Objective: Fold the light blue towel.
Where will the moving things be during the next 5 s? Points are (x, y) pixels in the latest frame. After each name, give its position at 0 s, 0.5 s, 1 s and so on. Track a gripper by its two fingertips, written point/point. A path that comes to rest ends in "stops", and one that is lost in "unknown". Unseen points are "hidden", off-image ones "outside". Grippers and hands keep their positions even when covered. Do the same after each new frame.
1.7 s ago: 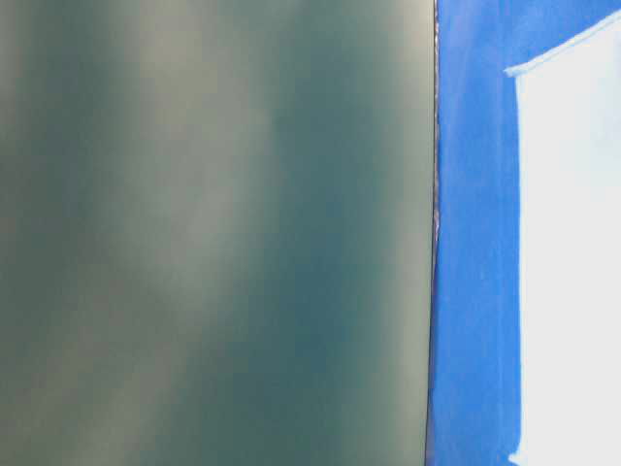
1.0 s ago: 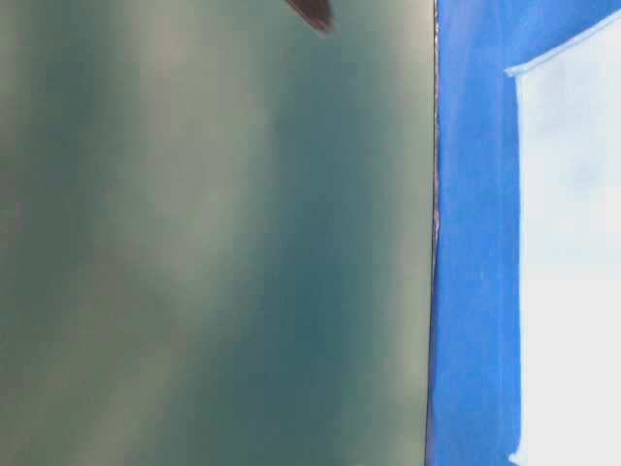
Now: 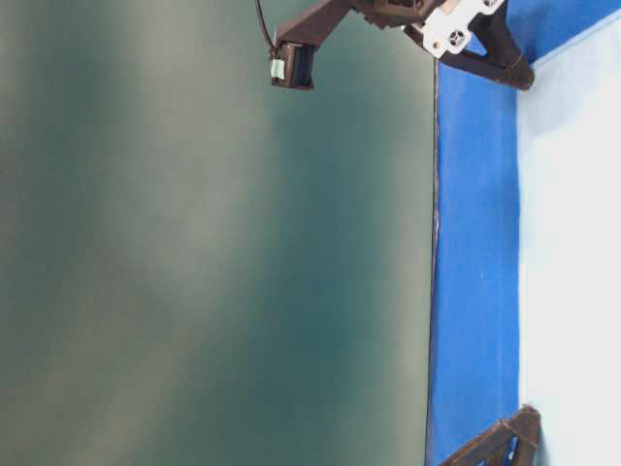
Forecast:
light blue towel: (606, 262) (595, 262) (584, 262) (583, 261) (599, 257) (614, 254) (619, 252) stops
left gripper: (526, 408)/(537, 414) (507, 415)/(518, 421) (489, 422)/(499, 429) (477, 426)/(487, 433) outside outside outside outside outside outside outside
right gripper: (525, 88)/(532, 81) (503, 86)/(509, 78) (481, 83)/(487, 76) (468, 82)/(474, 75) outside outside outside outside outside outside (619, 35)/(619, 28)

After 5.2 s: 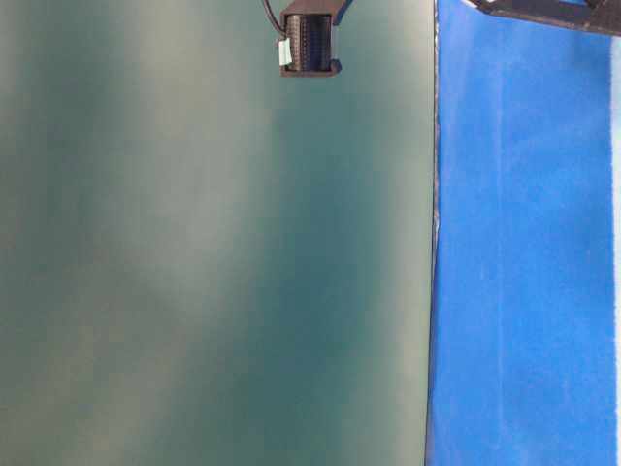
light blue towel: (619, 252) (598, 252) (499, 252) (401, 250) (426, 238) (451, 226) (471, 179) (536, 46) hidden (574, 107) (574, 118)
left gripper: outside outside outside outside outside (248, 190)/(270, 203) (305, 129)/(325, 143) (482, 25)/(498, 28) outside (619, 141)/(619, 150) (619, 197)/(619, 216)
right gripper: (619, 35)/(619, 28) (566, 32)/(572, 23) (377, 23)/(384, 15) (260, 31)/(268, 25) (249, 114)/(257, 107) (237, 197)/(247, 190) (258, 189)/(266, 182) outside (340, 68)/(349, 61) (397, 163)/(406, 157) (414, 194)/(421, 188)

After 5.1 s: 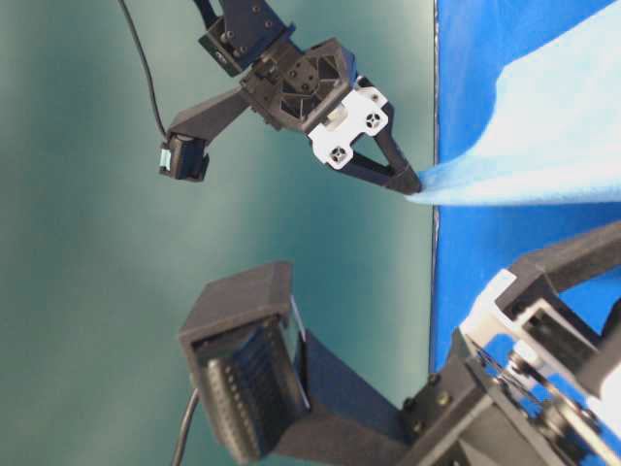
light blue towel: (574, 121) (581, 145) (582, 150) (582, 150) (582, 150) (582, 150) (582, 150) (581, 150) (575, 151) (557, 153) (537, 152)
left gripper: (619, 216)/(619, 238) (594, 332)/(619, 393) outside outside outside (348, 342)/(364, 350) (475, 235)/(484, 241) (507, 213)/(515, 218) (493, 221)/(500, 227) (452, 224)/(460, 229) (421, 227)/(429, 233)
right gripper: (413, 194)/(420, 188) (401, 181)/(408, 174) (360, 136)/(368, 129) (311, 82)/(320, 75) (263, 27)/(272, 21) (403, 54)/(411, 48) (486, 87)/(494, 80) (509, 106)/(515, 98) (495, 105)/(501, 97) (455, 99)/(461, 92) (417, 85)/(425, 78)

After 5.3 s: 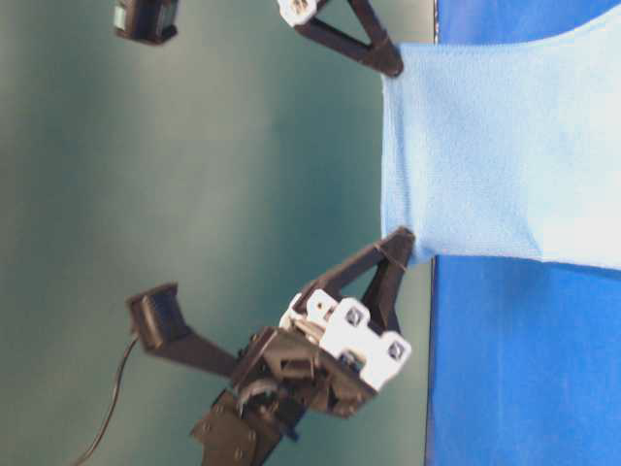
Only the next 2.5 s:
light blue towel: (524, 150) (551, 143) (589, 140) (596, 138) stops
left gripper: (403, 229)/(411, 235) (494, 235)/(505, 244) (596, 245)/(606, 255) (617, 260)/(619, 280) (581, 285)/(605, 318) (528, 310)/(584, 340)
right gripper: (394, 76)/(402, 69) (477, 37)/(484, 30) (583, 22)/(591, 15) (611, 20)/(619, 14) outside outside

